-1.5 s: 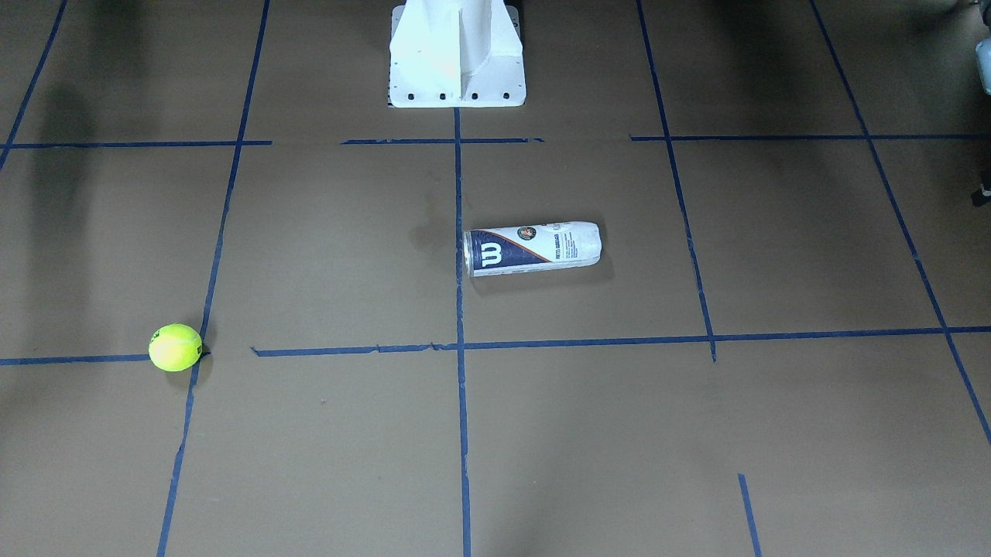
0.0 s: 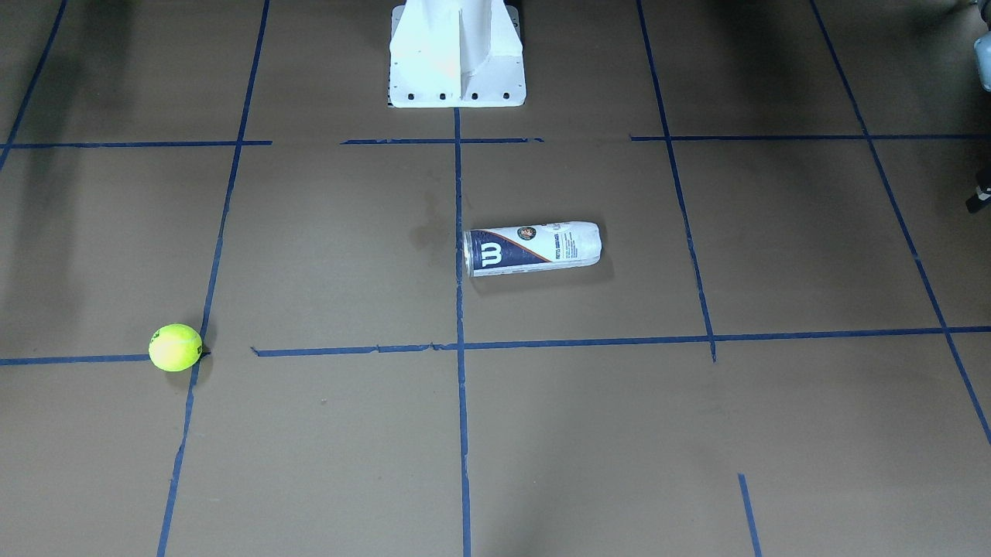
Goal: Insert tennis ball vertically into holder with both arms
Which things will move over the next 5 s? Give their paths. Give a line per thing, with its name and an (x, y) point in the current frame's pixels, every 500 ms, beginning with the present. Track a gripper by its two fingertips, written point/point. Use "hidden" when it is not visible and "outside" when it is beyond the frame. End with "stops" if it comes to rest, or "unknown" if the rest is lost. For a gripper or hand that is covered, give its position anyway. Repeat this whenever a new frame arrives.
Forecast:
robot's left gripper: outside/(975, 212) (977, 247)/(920, 231) (746, 268)/(700, 229) (601, 258)/(571, 206) (538, 258)/(518, 207) (520, 253)/(504, 204) (488, 249)/(478, 203) (480, 270)/(476, 226) (480, 277)/(478, 235) (479, 276)/(476, 235) (480, 282)/(478, 243)

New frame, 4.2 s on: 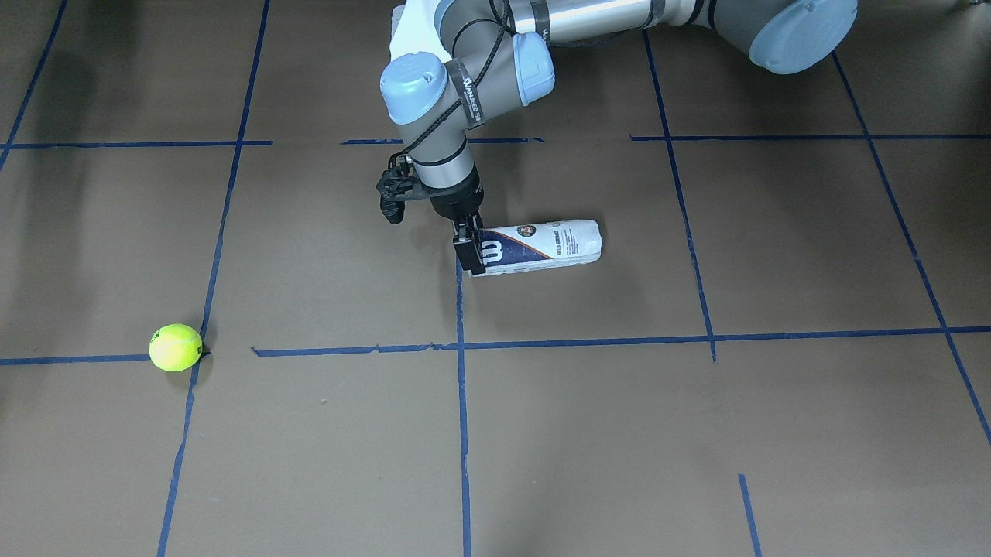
clear Wilson tennis ball can: (533, 246) (533, 248) (533, 250) (514, 246) (486, 238) (460, 222) (443, 207) (448, 212) stops
robot's left gripper: (479, 276)/(477, 235) (481, 277)/(478, 236) (480, 284)/(478, 246) (466, 277)/(465, 248) (434, 258)/(430, 227) (416, 237)/(407, 200) (414, 218)/(405, 180) (425, 224)/(416, 184) (441, 227)/(430, 188) stops
robot's right gripper: outside outside outside outside outside outside (13, 292)/outside (57, 310)/outside (83, 315)/(14, 313) (136, 321)/(65, 316) (179, 326)/(113, 322)

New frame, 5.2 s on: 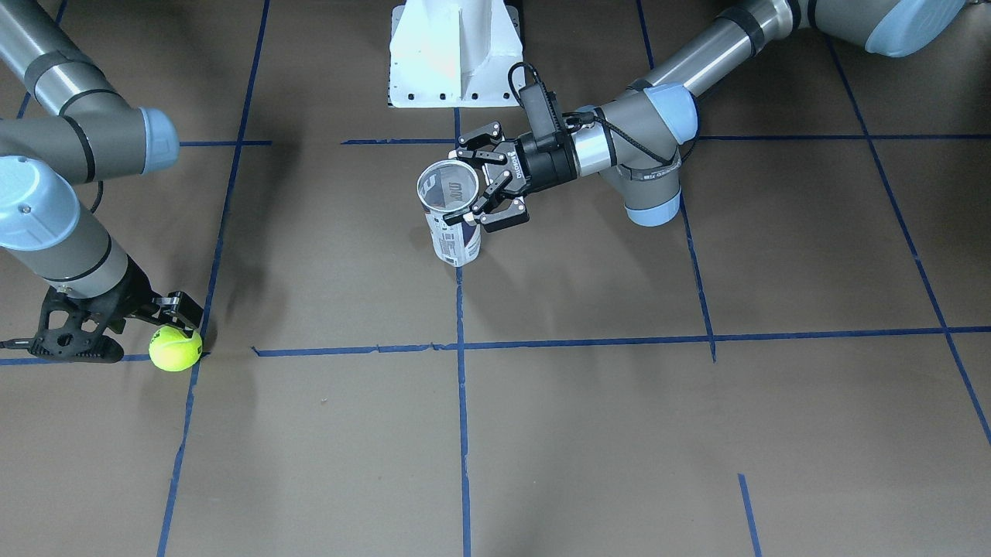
yellow tennis ball: (175, 347) (175, 347) (175, 347) (206, 316) (254, 268) (313, 221) (402, 175) (436, 162) (442, 190) (453, 231) (454, 235)
robot's right gripper: (189, 331)/(125, 329) (200, 345)/(138, 343) (210, 344)/(152, 342) (207, 348)/(163, 346) (243, 296)/(197, 292) (352, 218)/(306, 215) (446, 165)/(403, 165) (466, 156)/(424, 156) (465, 164)/(414, 162) (472, 158)/(410, 156) (381, 196)/(320, 188)

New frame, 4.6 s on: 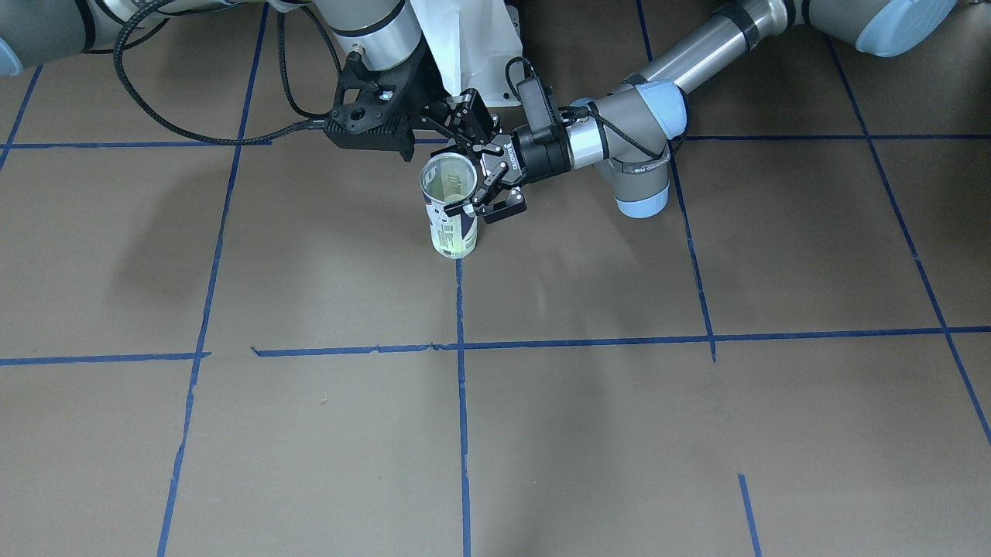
robot's left gripper: (440, 211)/(429, 167) (443, 212)/(431, 163) (448, 211)/(436, 160) (454, 211)/(441, 161) (458, 213)/(445, 162) (459, 213)/(445, 161) stops
robot's right gripper: (472, 158)/(410, 155) (357, 206)/(296, 197) (36, 313)/outside outside outside outside outside outside outside (58, 385)/outside (319, 213)/(272, 210)

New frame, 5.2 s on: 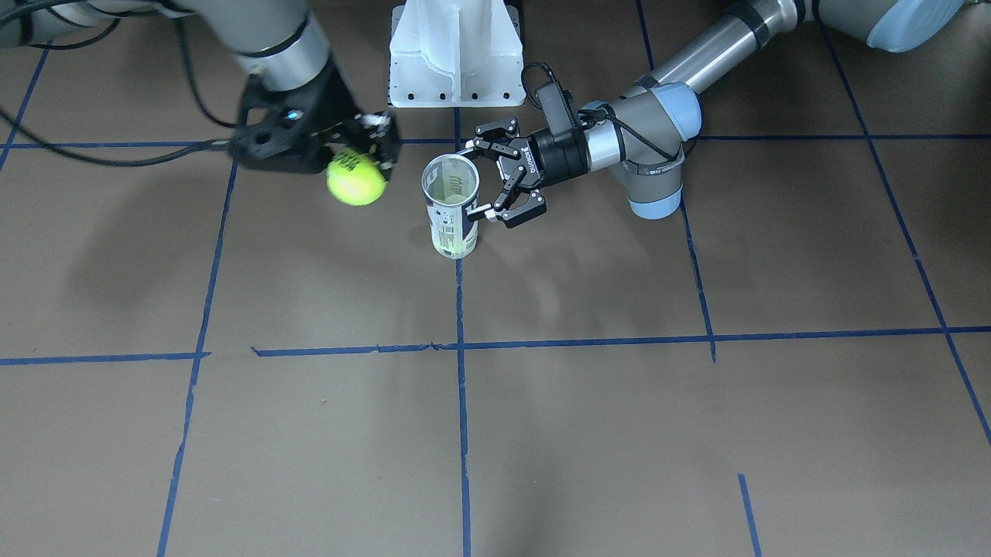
yellow tennis ball: (358, 176) (404, 171) (450, 166) (451, 181) (452, 196) (452, 207) stops
robot's left gripper: (464, 219)/(448, 167) (463, 218)/(448, 166) (464, 218)/(449, 166) (472, 217)/(457, 165) (507, 211)/(489, 160) (551, 241)/(525, 189) (647, 323)/(601, 274) (823, 389)/(754, 359) (971, 384)/(898, 368) outside outside
robot's right gripper: (384, 175)/(338, 172) (460, 161)/(415, 157) (474, 161)/(427, 158) (488, 158)/(423, 155) (423, 205)/(357, 195) (217, 260)/(148, 250) (11, 300)/outside outside outside outside outside

